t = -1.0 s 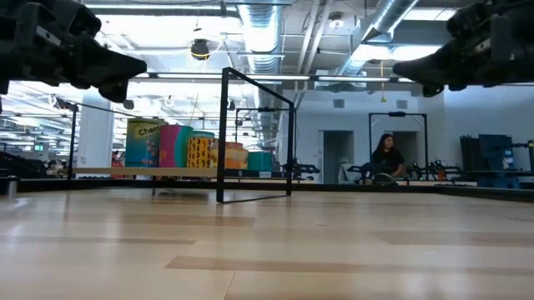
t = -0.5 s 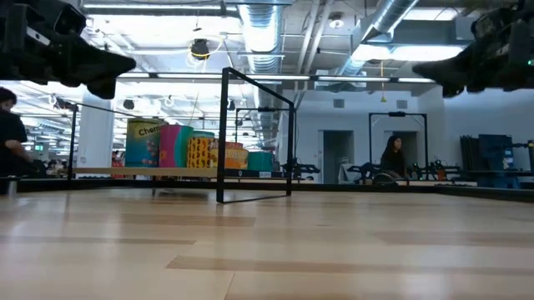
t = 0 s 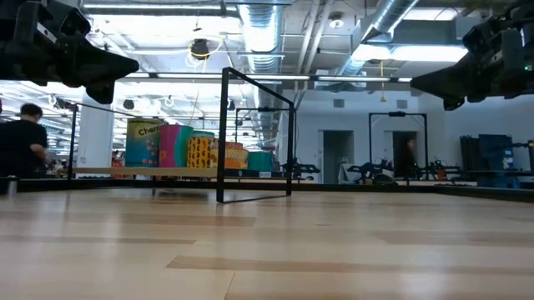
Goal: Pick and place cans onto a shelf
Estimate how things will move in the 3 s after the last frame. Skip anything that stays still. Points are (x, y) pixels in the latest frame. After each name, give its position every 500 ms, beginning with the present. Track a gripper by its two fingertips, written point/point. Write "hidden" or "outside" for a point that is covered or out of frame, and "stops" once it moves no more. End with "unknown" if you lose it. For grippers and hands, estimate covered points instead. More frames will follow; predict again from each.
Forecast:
robot's right gripper: (411, 84)/(410, 85) (408, 105)/(407, 106) stops

